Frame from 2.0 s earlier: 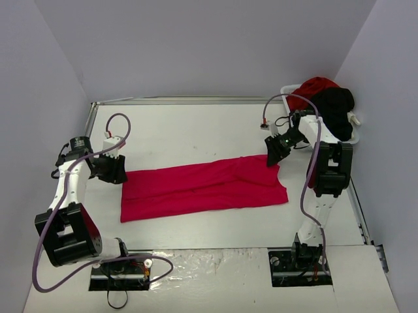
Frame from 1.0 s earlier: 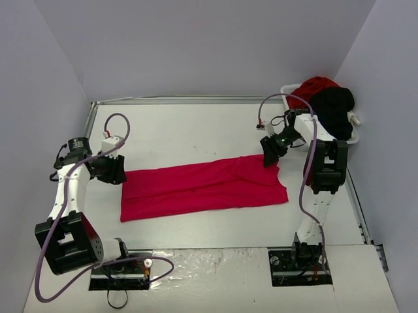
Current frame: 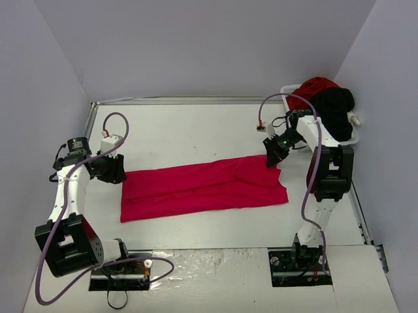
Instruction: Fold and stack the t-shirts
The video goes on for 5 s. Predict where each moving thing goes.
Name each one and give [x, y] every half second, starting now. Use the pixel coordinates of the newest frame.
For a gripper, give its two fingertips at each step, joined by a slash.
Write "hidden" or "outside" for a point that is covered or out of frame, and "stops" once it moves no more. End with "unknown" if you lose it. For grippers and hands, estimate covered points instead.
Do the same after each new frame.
robot's right gripper: [266, 167]/[267, 167] [259, 183]/[260, 182] [261, 195]/[261, 195] [259, 197]/[261, 191] [256, 182]/[259, 178] [252, 184]/[255, 180] [245, 196]/[246, 192] [243, 198]/[245, 193] [242, 194]/[244, 190] [246, 188]/[249, 184] [240, 194]/[243, 189]

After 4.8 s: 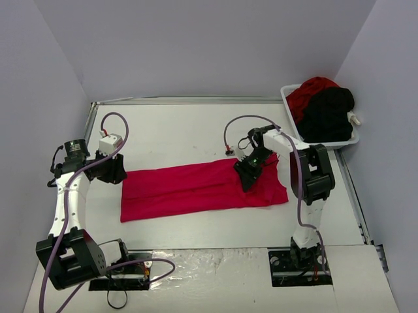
robot's right gripper: [244, 191]/[247, 187] [237, 201]/[238, 197] [237, 205]/[237, 201] [248, 186]/[250, 183] [244, 191]/[245, 189] [235, 198]/[236, 195] [244, 185]/[246, 181] [252, 195]/[255, 190] [253, 196]/[256, 192] [254, 192]/[255, 191] [257, 194]/[258, 193]

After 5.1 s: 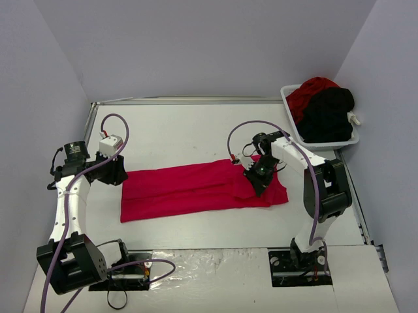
crimson t-shirt: [206, 188] [206, 188] [206, 188] [205, 185] [202, 178] [197, 172] [193, 169] [193, 169] [193, 168] [195, 166] [197, 165]
robot's left gripper: [119, 174]/[127, 177] [119, 174]/[127, 177] [119, 174]/[127, 177] [115, 167]/[123, 170] [110, 163]/[119, 166] [96, 156]/[107, 158] [94, 153]/[105, 155] [94, 152]/[109, 154] [95, 156]/[112, 158] [94, 157]/[114, 159] [92, 155]/[117, 158]
robot's right gripper: [257, 196]/[258, 195] [254, 203]/[257, 198] [257, 192]/[258, 191] [267, 195]/[267, 194] [267, 183]/[268, 182] [249, 139]/[250, 139] [241, 126]/[242, 125] [231, 122]/[231, 121] [210, 160]/[211, 159] [215, 170]/[215, 169] [219, 163]/[219, 162]

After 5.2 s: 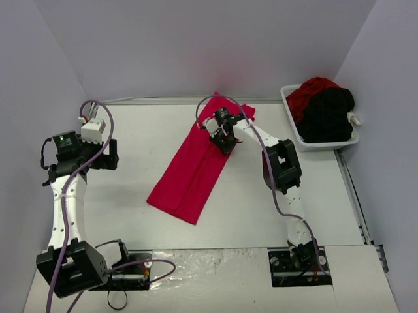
crimson t-shirt: [201, 160] [206, 157] [212, 155] [213, 155] [213, 154] [213, 154] [212, 153] [211, 151] stops
robot's left gripper: [93, 155]/[118, 158] [100, 155]/[124, 158] [118, 153]/[140, 161] [143, 161]/[160, 177] [125, 157]/[145, 171] [105, 159]/[128, 168] [101, 161]/[125, 168] [93, 165]/[118, 170] [99, 164]/[122, 170] [140, 136]/[159, 148] [195, 114]/[197, 115]
robot's right gripper: [224, 155]/[225, 154] [238, 137]/[238, 136] [238, 142]/[239, 141] [244, 141]/[245, 140] [240, 117]/[240, 116] [244, 126]/[245, 125] [240, 125]/[241, 124] [234, 121]/[235, 120] [237, 126]/[240, 123] [261, 137]/[262, 136] [274, 170]/[275, 170]

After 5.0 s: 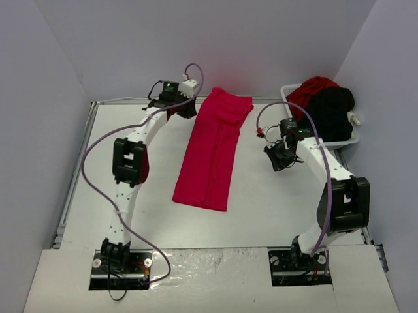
robot's left gripper: [195, 114]/[197, 115] [211, 115]/[212, 116] [204, 117]/[205, 117] [203, 118]/[204, 119] [199, 118]/[200, 119] [195, 118]/[196, 119] [197, 116]/[202, 119] [203, 117]/[211, 122] [210, 119]/[211, 120] [207, 119]/[208, 120] [201, 118]/[202, 119]
robot's right gripper: [274, 170]/[275, 170] [276, 178]/[277, 177] [274, 179]/[275, 178] [274, 177]/[275, 177] [274, 178]/[275, 178] [273, 179]/[274, 179] [273, 181]/[274, 181] [272, 184]/[273, 184] stops

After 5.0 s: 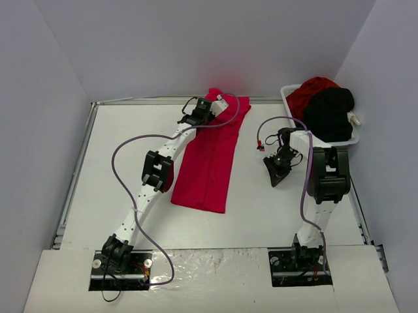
crimson t-shirt: [210, 151] [206, 149] [199, 149] stops
robot's left gripper: [201, 118]/[202, 119] [194, 118]/[196, 119] [186, 117]/[187, 118] [176, 113]/[183, 120] [172, 106]/[187, 120] [155, 162]/[167, 182] [155, 193]/[161, 215] [160, 188]/[166, 209] [164, 192]/[166, 201] [171, 191]/[172, 193] [169, 192]/[170, 194]
robot's right gripper: [272, 186]/[273, 185] [271, 186]/[272, 185] [270, 186]/[271, 186] [269, 186]/[270, 186] [265, 184]/[266, 183] [249, 173]/[250, 172] [254, 186]/[256, 184] [266, 181]/[268, 179] [267, 180]/[269, 178] [264, 180]/[266, 178] [246, 183]/[247, 179]

